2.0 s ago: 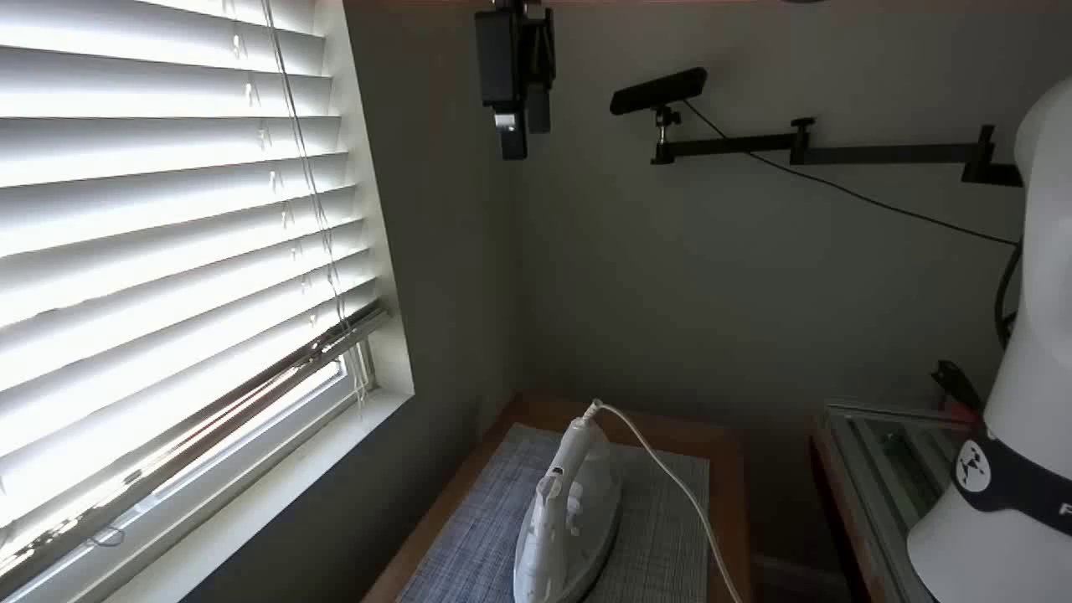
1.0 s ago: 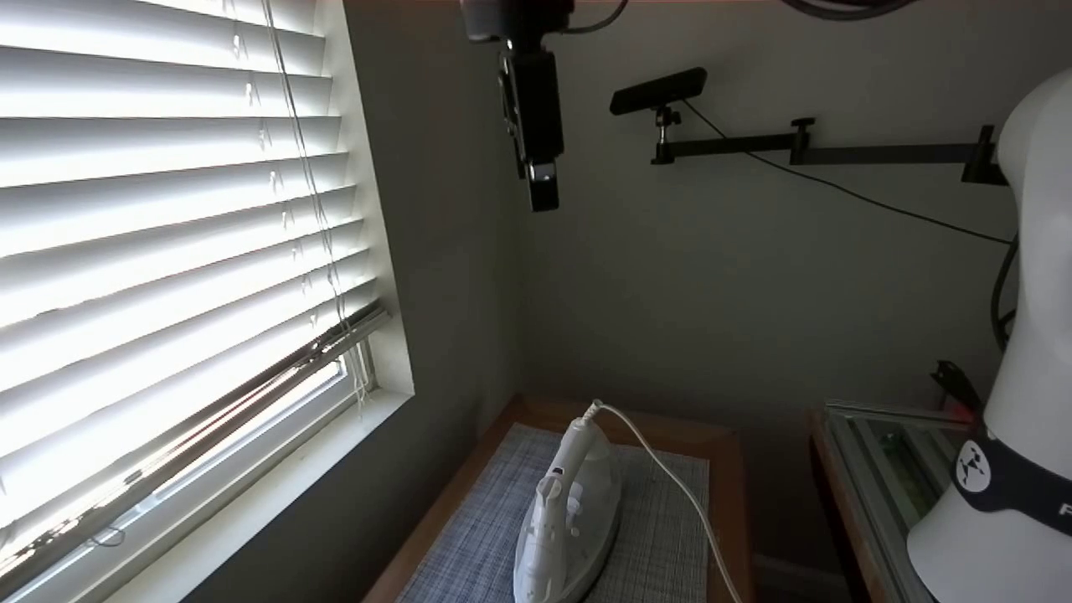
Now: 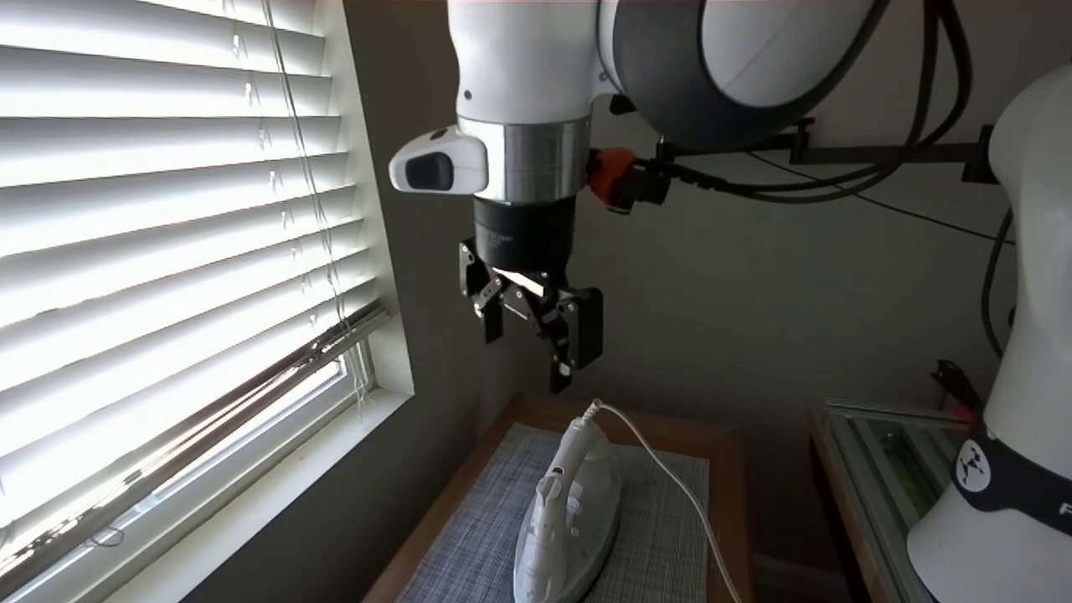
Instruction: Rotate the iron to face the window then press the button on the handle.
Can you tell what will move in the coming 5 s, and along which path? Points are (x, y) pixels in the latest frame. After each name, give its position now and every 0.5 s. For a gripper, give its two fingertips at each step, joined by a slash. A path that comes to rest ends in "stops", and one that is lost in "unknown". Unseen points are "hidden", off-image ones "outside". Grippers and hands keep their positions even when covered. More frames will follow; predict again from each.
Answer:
gripper: (493, 338)/(555, 383) (490, 343)/(552, 388) (520, 369)/(585, 404) (522, 400)/(593, 423) (537, 422)/(606, 442) (541, 440)/(607, 461) (544, 462)/(609, 484) (550, 478)/(586, 490) (553, 481)/(577, 489) (556, 478)/(580, 486) (565, 471)/(587, 482)

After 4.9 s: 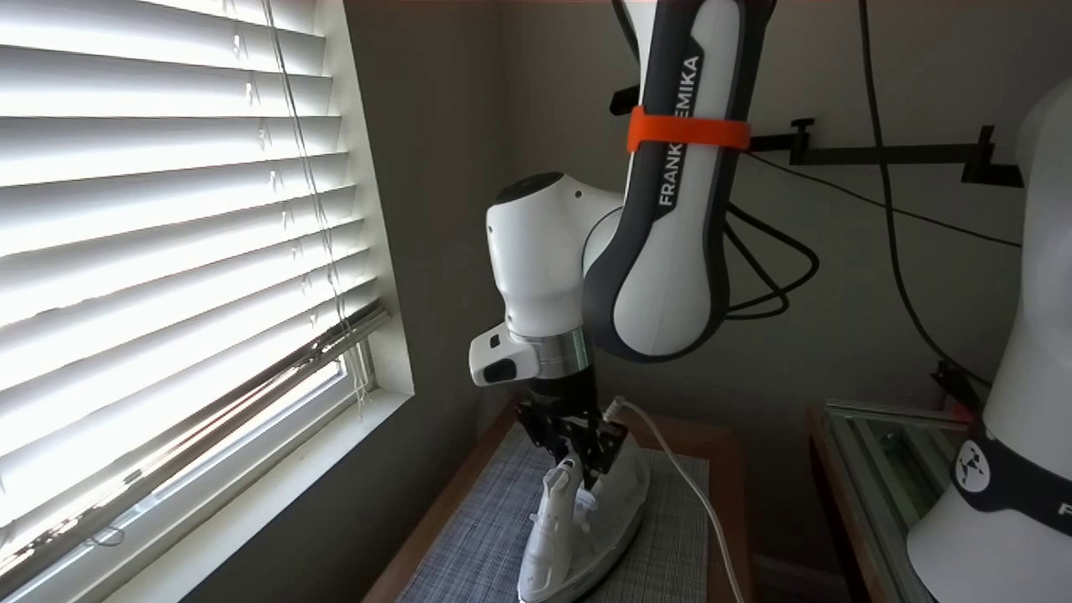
white clothes iron: (580, 513) (577, 506) (574, 499) (582, 510) (595, 524) (597, 530) stops
gripper: (565, 473)/(588, 483) (556, 457)/(573, 471) (562, 455)/(572, 473) (573, 466)/(576, 487) (586, 475)/(585, 497) (588, 479)/(584, 501) (592, 481)/(586, 503) (588, 484)/(582, 505) (584, 478)/(573, 511) (569, 442)/(548, 494) (552, 411)/(529, 461)

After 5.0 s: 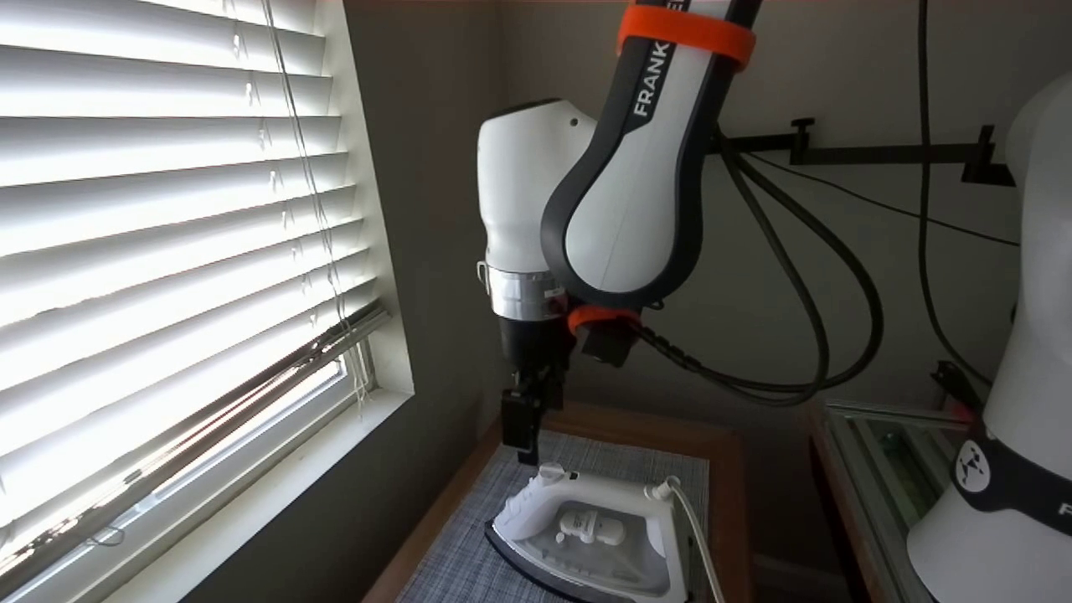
gripper: (552, 411)/(529, 461) (551, 409)/(530, 457) (546, 434)/(538, 455) (540, 451)/(540, 452) (546, 459)/(546, 460) (553, 469)/(553, 470) stops

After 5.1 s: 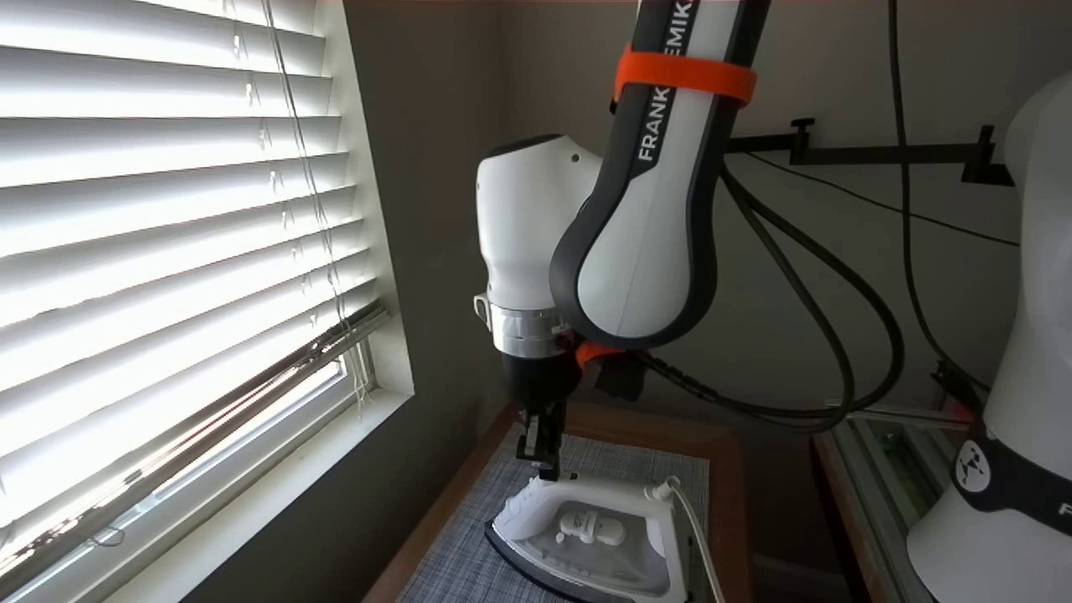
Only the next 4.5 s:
gripper: (548, 476)/(548, 476) (548, 477)/(548, 478) (545, 479)/(545, 480) (545, 479)/(545, 480) (545, 479)/(545, 480) (545, 478)/(545, 479) (545, 468)/(545, 469) (531, 440)/(528, 450) (536, 406)/(524, 443) (544, 376)/(527, 425)

